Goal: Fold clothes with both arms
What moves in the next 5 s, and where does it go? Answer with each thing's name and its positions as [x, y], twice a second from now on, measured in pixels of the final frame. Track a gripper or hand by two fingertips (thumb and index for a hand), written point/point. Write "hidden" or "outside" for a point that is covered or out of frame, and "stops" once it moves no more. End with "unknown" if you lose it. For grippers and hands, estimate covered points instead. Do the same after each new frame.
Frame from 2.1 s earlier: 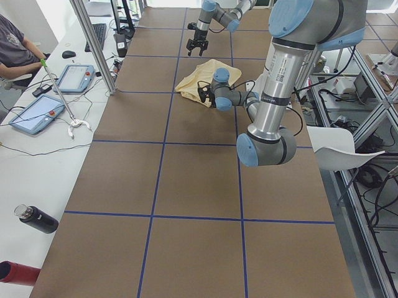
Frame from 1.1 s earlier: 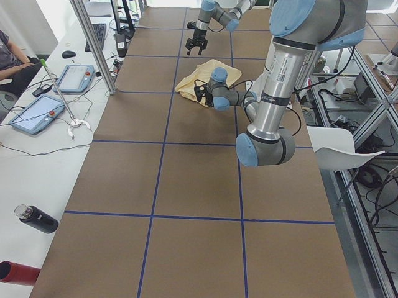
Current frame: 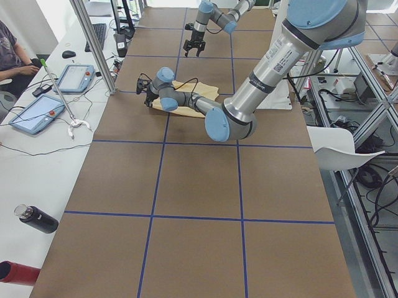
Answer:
robot's left gripper: [147, 104]/[147, 103] [142, 111]/[144, 103] [144, 114]/[146, 104] stops
robot's right gripper: [187, 57]/[197, 57] [195, 70]/[205, 70] [206, 82]/[217, 82] [205, 87]/[215, 87] [204, 88]/[213, 89] stops

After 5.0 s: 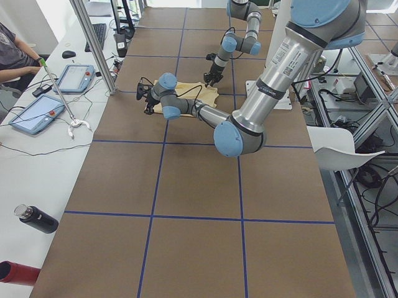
robot's left gripper: [146, 112]/[147, 102] [146, 112]/[147, 102] [146, 112]/[147, 102] [155, 109]/[155, 99] [184, 108]/[181, 98] [208, 112]/[205, 104] [216, 113]/[213, 105] [218, 115]/[215, 109] stops
robot's right gripper: [206, 87]/[211, 87] [207, 87]/[210, 87] [208, 88]/[208, 88] [210, 84]/[211, 84] stops

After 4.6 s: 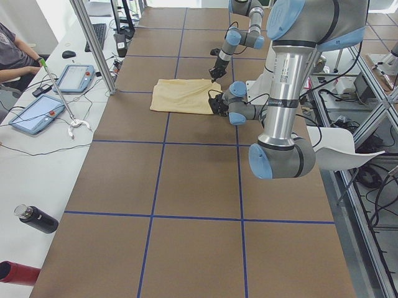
pale yellow garment: [185, 96] [185, 96] [185, 96] [185, 96] [185, 96] [185, 96] [185, 96] [186, 95] [188, 94] [196, 94] [198, 96]
human hand on the left: [40, 61]/[43, 63] [40, 61]/[43, 63] [40, 61]/[43, 63] [42, 60]/[46, 61] [45, 59]/[49, 58] [50, 53]/[54, 52] [56, 46]/[59, 45] [59, 43]/[62, 40] stops
robot's left gripper: [218, 113]/[216, 108] [218, 114]/[216, 110] [217, 110]/[217, 110] [217, 108]/[217, 108] [217, 112]/[216, 108] [217, 115]/[215, 109] [216, 114]/[214, 110] [212, 109]/[212, 109] [215, 106]/[214, 105] [234, 97]/[234, 97] [231, 92]/[231, 91]
robot's right gripper: [213, 83]/[213, 83] [213, 83]/[213, 83] [213, 82]/[213, 82] [212, 82]/[213, 82] [212, 82]/[213, 82] [212, 82]/[213, 82] [212, 82]/[213, 82] [212, 82]/[213, 82] [213, 78]/[213, 78] [218, 74]/[218, 74] [218, 69]/[218, 69]

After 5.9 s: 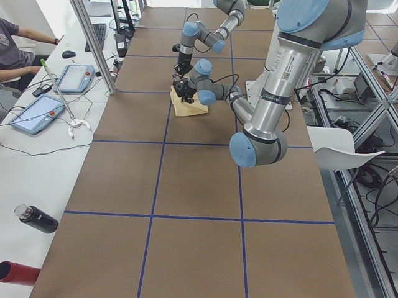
pale yellow garment: [188, 98] [181, 98] stops
human hand on the left: [58, 43]/[62, 40] [58, 43]/[62, 41] [52, 50]/[55, 50] [44, 59]/[47, 60] [40, 63]/[44, 65] stops
robot's left gripper: [182, 101]/[182, 100] [165, 114]/[163, 110] [160, 117]/[156, 104] [154, 123]/[155, 108] [145, 155]/[154, 141] [144, 186]/[158, 170] [147, 190]/[160, 174] [152, 187]/[162, 169] [156, 189]/[166, 170] [162, 198]/[173, 179] [161, 194]/[172, 176]
robot's right gripper: [182, 79]/[182, 79] [160, 80]/[164, 79] [148, 69]/[158, 67] [152, 50]/[160, 45] [163, 22]/[166, 17] [177, 7]/[178, 2] [183, 5]/[183, 0] [186, 6]/[187, 2] [188, 8]/[189, 4] [189, 11]/[189, 6] [193, 11]/[193, 6]

